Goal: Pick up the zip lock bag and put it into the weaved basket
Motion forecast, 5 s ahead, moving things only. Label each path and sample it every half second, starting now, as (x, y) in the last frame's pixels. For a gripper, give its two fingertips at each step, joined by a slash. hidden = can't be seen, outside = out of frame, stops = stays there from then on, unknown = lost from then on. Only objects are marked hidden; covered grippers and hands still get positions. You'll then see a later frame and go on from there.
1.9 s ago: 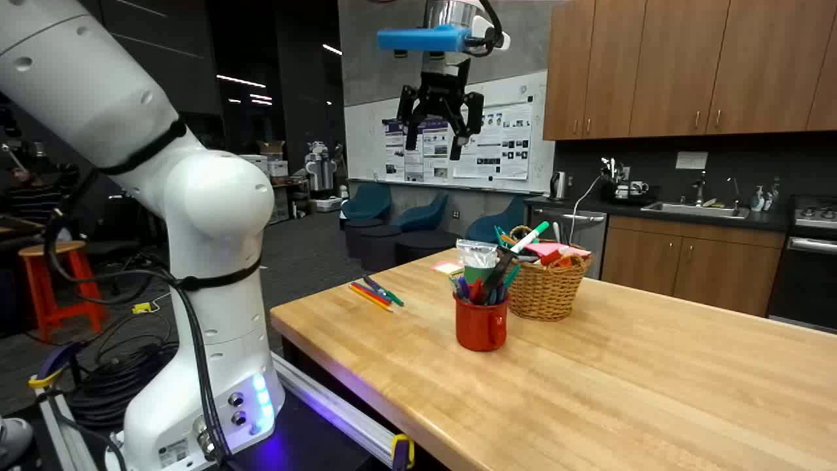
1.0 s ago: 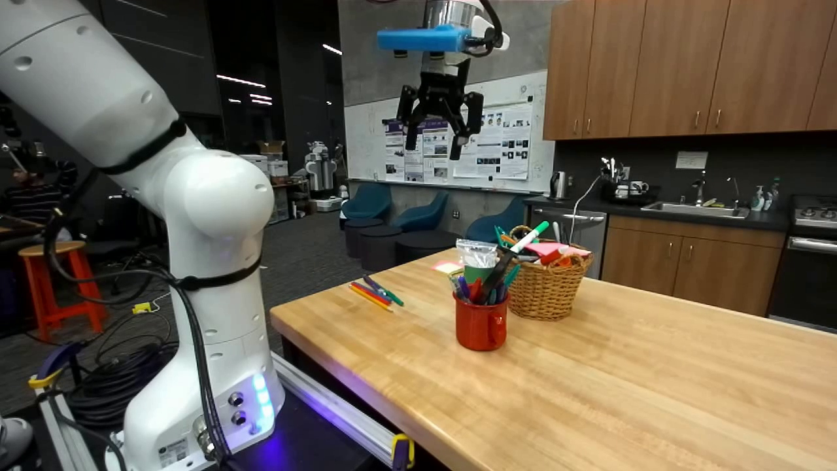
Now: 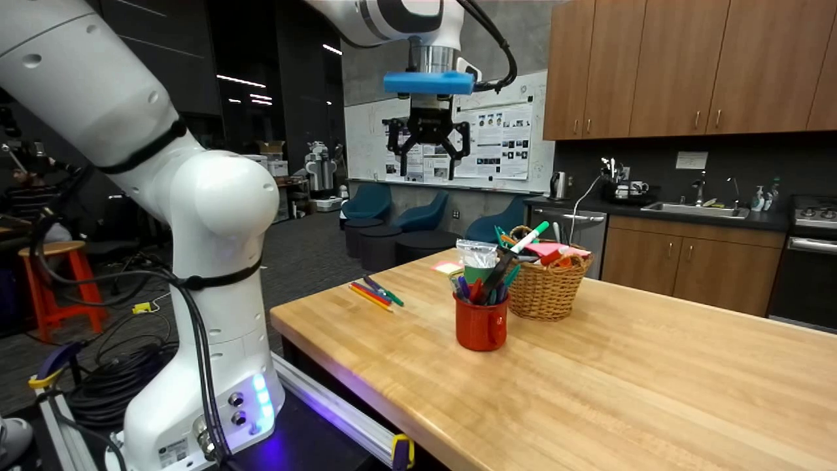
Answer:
gripper: (449, 181)/(406, 178) (432, 194)/(390, 192) (430, 198)/(390, 199) (452, 201)/(413, 203) (472, 197)/(436, 198) (484, 216)/(450, 213) (483, 227)/(451, 221) (480, 237)/(449, 233) (484, 246)/(453, 244) (479, 252)/(460, 251) (469, 251)/(468, 251)

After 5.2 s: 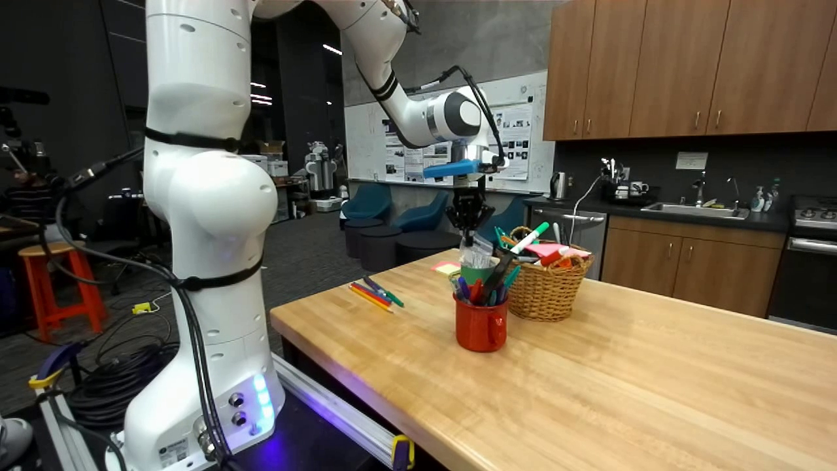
clear zip lock bag: (476, 254) (468, 232) (462, 195) (472, 193) (482, 191) (497, 193) (504, 201) (507, 208) (510, 214) (513, 220) (516, 231)
gripper: (468, 246)/(467, 246) (463, 225)/(462, 225) (457, 188)/(457, 188) (468, 176)/(467, 176) (477, 182)/(476, 182) (491, 186)/(491, 186) (498, 193)/(497, 193) (509, 206)/(508, 205) (519, 207)/(518, 207) (512, 214)/(512, 214) (507, 226)/(506, 227)

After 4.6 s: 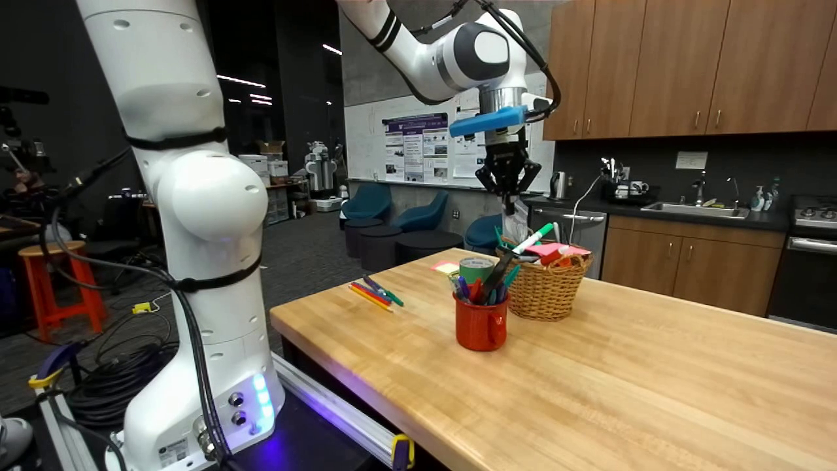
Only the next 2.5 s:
clear zip lock bag: (514, 221) (516, 233) (517, 240) (513, 238) stops
gripper: (510, 216)/(509, 216) (508, 229)/(507, 229) (508, 240)/(507, 240) (519, 227)/(497, 228) (511, 197)/(472, 199) (480, 172)/(444, 169)

